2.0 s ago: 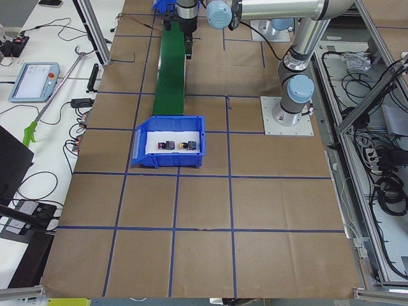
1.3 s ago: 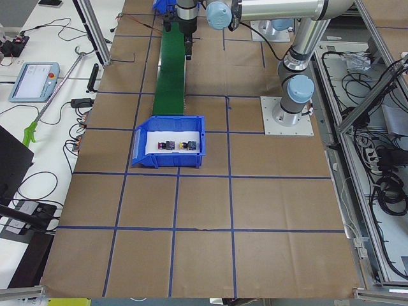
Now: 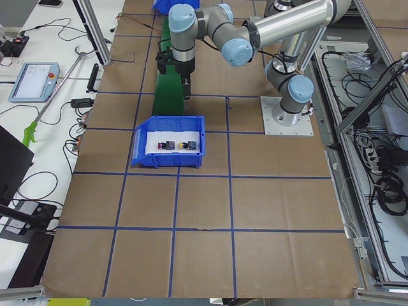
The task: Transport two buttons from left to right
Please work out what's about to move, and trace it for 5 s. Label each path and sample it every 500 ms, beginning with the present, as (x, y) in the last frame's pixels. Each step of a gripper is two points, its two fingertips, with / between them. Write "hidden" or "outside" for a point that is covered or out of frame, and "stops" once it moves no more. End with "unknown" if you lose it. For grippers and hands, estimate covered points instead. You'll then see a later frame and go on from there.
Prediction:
yellow-capped push button: (188, 145) (188, 145) (188, 145) (188, 145) (188, 145) (188, 145) (187, 145) (186, 145) (183, 139) (178, 128) (170, 109)
robot's left gripper: (187, 97)/(185, 81) (190, 123)/(190, 106) (191, 140)/(191, 123) (189, 145)/(190, 128) (189, 150)/(191, 134) (191, 152)/(193, 137) (190, 153)/(192, 138) (189, 149)/(190, 142) (185, 146)/(185, 139) (182, 136)/(183, 129) (173, 118)/(173, 110)

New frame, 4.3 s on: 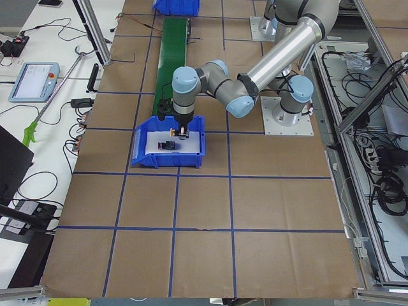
yellow-capped push button: (180, 133) (172, 115) (165, 96) (162, 86) (165, 87) (167, 90) (168, 89) (168, 86) (168, 82) (169, 79) (169, 78)
robot's left gripper: (183, 140)/(184, 133) (176, 124)/(177, 117) (168, 100)/(168, 94) (164, 88)/(164, 82) (169, 92)/(169, 86) (171, 95)/(171, 90) (168, 94)/(168, 82) (167, 80)/(167, 67) (167, 76)/(168, 62) (164, 100)/(165, 84) (163, 125)/(164, 108)

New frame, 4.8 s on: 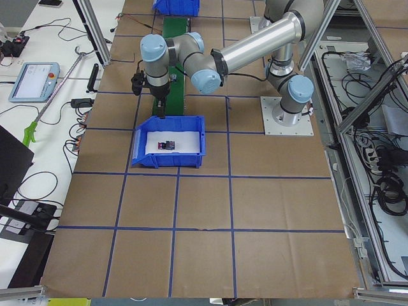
yellow-capped push button: (169, 78) hidden hidden (170, 68) (170, 66) (170, 64) (170, 61) (170, 59) hidden (171, 54) hidden
red-capped push button: (166, 145) (166, 145) (166, 145) (166, 145) (166, 145) (167, 142) (167, 136) (168, 129) (167, 117) (166, 88) (167, 91)
robot's left gripper: (163, 114)/(165, 97) (162, 133)/(164, 116) (161, 142)/(163, 126) (164, 149)/(166, 133) (165, 151)/(167, 136) (163, 147)/(164, 140) (162, 142)/(163, 136) (164, 131)/(165, 125) (164, 117)/(164, 111) (163, 92)/(163, 87) (167, 93)/(167, 89)
robot's right gripper: (192, 0)/outside (192, 0)/outside (192, 0)/outside (190, 5)/outside (184, 12)/(186, 4) (180, 16)/(182, 8) (179, 17)/(182, 9) (178, 18)/(181, 10) (178, 21)/(180, 13) (176, 22)/(178, 14) (174, 24)/(176, 16)

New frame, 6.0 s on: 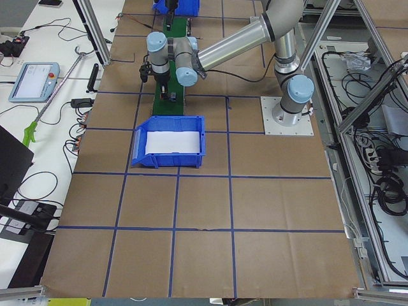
red-capped push button: (168, 97) (168, 95) (168, 92) (168, 89) (168, 86) (168, 84) (169, 81) (169, 78) (169, 75) (169, 72) (169, 69)
robot's left gripper: (166, 99)/(166, 94) (160, 98)/(160, 85) (162, 82)/(162, 69) (176, 61)/(176, 48) (184, 59)/(184, 46) stops
robot's right gripper: (169, 31)/(172, 24) (169, 31)/(172, 25) (169, 32)/(172, 25) (170, 34)/(173, 27) (171, 36)/(173, 28) (172, 37)/(174, 30) (177, 35)/(178, 30) (178, 4)/(179, 0) outside outside outside

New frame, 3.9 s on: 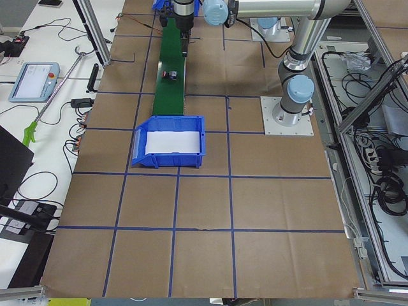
red-capped push button: (169, 75) (169, 72) (169, 70) (170, 67) (170, 65) (170, 63) (170, 60) (171, 58) (171, 55) (171, 53) (171, 51)
robot's right gripper: outside outside outside (191, 2)/outside (191, 4)/(192, 1) (191, 5)/outside outside outside outside outside outside

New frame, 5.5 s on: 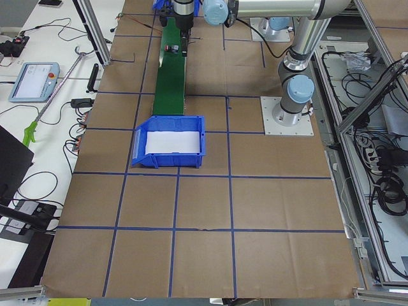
red-capped push button: (171, 48) (172, 46) (172, 44) (172, 42) (172, 40) (172, 37) (173, 35) (173, 33) (173, 30) hidden hidden
robot's right gripper: outside (174, 1)/outside (173, 5)/outside (174, 11)/(178, 5) (174, 20)/(178, 15) (172, 30)/(177, 24) (172, 34)/(177, 28) (174, 37)/(178, 30) (177, 34)/(178, 31) (172, 12)/(174, 8) outside

